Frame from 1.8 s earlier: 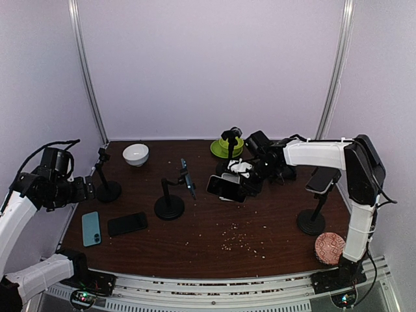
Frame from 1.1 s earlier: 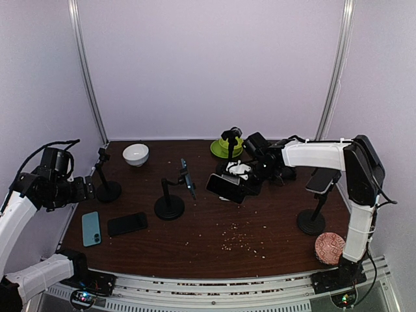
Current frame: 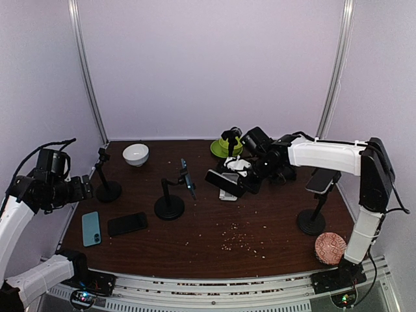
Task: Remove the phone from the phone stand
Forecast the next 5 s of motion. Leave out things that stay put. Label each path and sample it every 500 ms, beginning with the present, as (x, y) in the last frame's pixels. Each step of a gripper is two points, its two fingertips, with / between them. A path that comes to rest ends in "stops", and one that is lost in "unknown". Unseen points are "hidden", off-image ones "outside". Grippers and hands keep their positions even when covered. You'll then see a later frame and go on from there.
black phone with pale rim: (225, 184) (230, 168) (237, 168) (235, 189) (216, 226) (196, 262) (187, 276) (177, 264) (163, 251) (153, 244) (153, 245)
robot's right gripper: (239, 189)/(239, 187) (242, 178)/(243, 177) (253, 180)/(254, 178) (259, 211)/(260, 209) (248, 258)/(249, 255) (214, 269)/(215, 266) (200, 280)/(201, 278) (192, 268)/(194, 266) (173, 258)/(175, 258) (160, 246)/(162, 247) (163, 246)/(172, 250)

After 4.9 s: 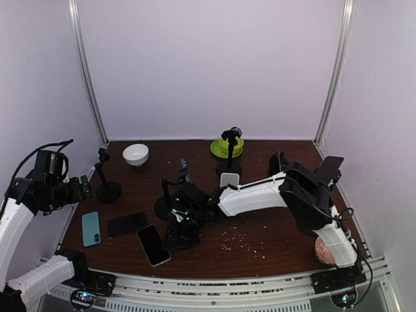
robot's left gripper: (67, 196)/(91, 189) (66, 196)/(91, 188) (65, 195)/(89, 188) (65, 196)/(89, 188) (65, 195)/(89, 187) (65, 195)/(89, 188) (64, 195)/(88, 188) (68, 196)/(92, 189) (93, 180)/(114, 176) (114, 171)/(130, 170) (137, 174)/(150, 179)
robot's right gripper: (164, 247)/(171, 250) (169, 244)/(180, 247) (178, 232)/(190, 233) (191, 217)/(210, 215) (200, 192)/(227, 191) (231, 141)/(259, 144) (267, 122)/(291, 129) (271, 135)/(294, 141) (267, 143)/(290, 149) (266, 153)/(288, 158) (262, 159)/(284, 165)

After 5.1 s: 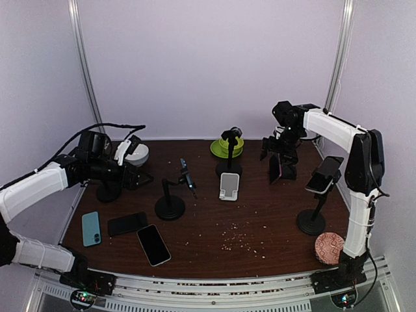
dark blue phone: (188, 178) (188, 178) (189, 178) (191, 179) (193, 178) (191, 177) (189, 168) (187, 171) (183, 176) (179, 174) (177, 169)
black round-base phone stand: (171, 198) (171, 198) (171, 198) (172, 198) (172, 198) (170, 200) (169, 194) (166, 199) (162, 206) stops
robot's left gripper: (141, 172)/(153, 180) (169, 165)/(174, 178) (182, 176)/(184, 187) (186, 179)/(187, 189) (186, 183)/(187, 186) (183, 184)/(184, 186) (179, 173)/(181, 175) (180, 176)/(181, 178) (174, 184)/(176, 186) (169, 183)/(172, 185) (168, 178)/(171, 179)
robot's right gripper: (262, 160)/(283, 166) (263, 158)/(284, 165) (263, 156)/(284, 164) (263, 158)/(285, 166) (263, 158)/(284, 166) (258, 154)/(279, 162) (258, 147)/(279, 154) (253, 154)/(275, 155) (245, 158)/(270, 151) (262, 127)/(289, 129) (235, 162)/(262, 147)

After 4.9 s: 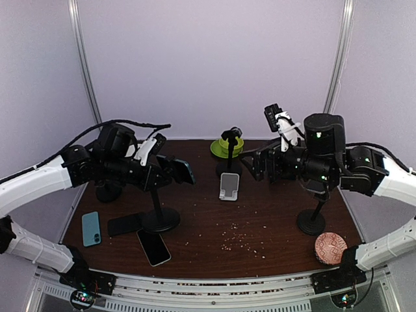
dark blue phone: (176, 170) (181, 165) (188, 168) (192, 169) (192, 169) (193, 166) (195, 161) stops
black round-base phone stand: (161, 203) (168, 203) (173, 207) (177, 210) (178, 209) (178, 205) (178, 200) stops
robot's left gripper: (168, 180)/(171, 181) (174, 176)/(177, 177) (184, 181)/(187, 182) (185, 183)/(188, 184) (186, 184)/(189, 185) (181, 177)/(185, 179) (151, 144)/(174, 153) (145, 139)/(170, 148) (169, 145)/(188, 158) (172, 155)/(186, 165) (179, 159)/(190, 167)
robot's right gripper: (240, 156)/(266, 144) (201, 182)/(225, 158) (200, 182)/(216, 166) (203, 181)/(211, 172) (202, 173)/(204, 172) (200, 168)/(202, 166) (207, 166)/(209, 164) (205, 160)/(207, 159) stops

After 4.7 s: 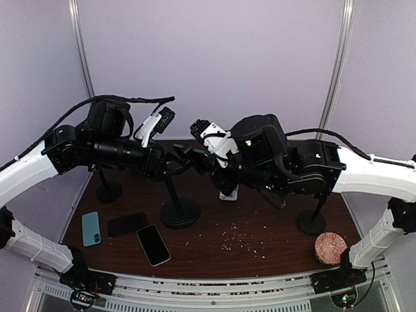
dark blue phone: (194, 158) (197, 161) (199, 159) (199, 156) (199, 156) (195, 155) (190, 153) (192, 155) (199, 162) (208, 172) (225, 183)
black round-base phone stand: (179, 198) (179, 200) (183, 197) (184, 196) (185, 196) (179, 194) (171, 192) (170, 193) (174, 199) (180, 208) (195, 219)
robot's left gripper: (174, 158)/(187, 168) (182, 162)/(192, 170) (190, 160)/(198, 165) (193, 159)/(197, 161) (192, 159)/(197, 161) (185, 155)/(189, 156) (180, 154)/(185, 155) (176, 153)/(181, 156) (178, 151)/(184, 154) (187, 173)/(193, 176) (202, 182)/(207, 184)
robot's right gripper: (205, 160)/(207, 158) (204, 162)/(205, 160) (205, 160)/(207, 158) (204, 158)/(206, 155) (204, 158)/(206, 155) (199, 156)/(201, 154) (195, 155)/(197, 153) (192, 155)/(194, 153) (195, 154)/(197, 152) (209, 177)/(211, 175) (231, 188)/(233, 185)

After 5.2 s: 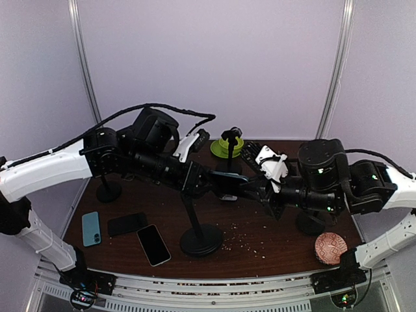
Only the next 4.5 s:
dark blue phone: (231, 185) (244, 181) (244, 181) (244, 181) (238, 182) (235, 183) (235, 196) (237, 219) (240, 220) (240, 215)
black round-base phone stand: (201, 222) (210, 218) (208, 217) (205, 215) (193, 211) (189, 211) (187, 193) (176, 164) (149, 160) (151, 162)
robot's left gripper: (207, 183)/(213, 185) (216, 178)/(223, 180) (218, 180)/(226, 183) (214, 176)/(222, 179) (207, 177)/(215, 181) (204, 178)/(211, 182) (193, 157)/(200, 158) (170, 127)/(177, 126) (140, 122)/(146, 122) (154, 132)/(159, 132)
robot's right gripper: (239, 189)/(241, 186) (257, 187)/(258, 184) (259, 190)/(260, 187) (255, 186)/(256, 184) (248, 187)/(249, 185) (248, 188)/(249, 185) (246, 204)/(247, 201) (252, 219)/(253, 216) (254, 221)/(255, 218) (255, 214)/(256, 212)

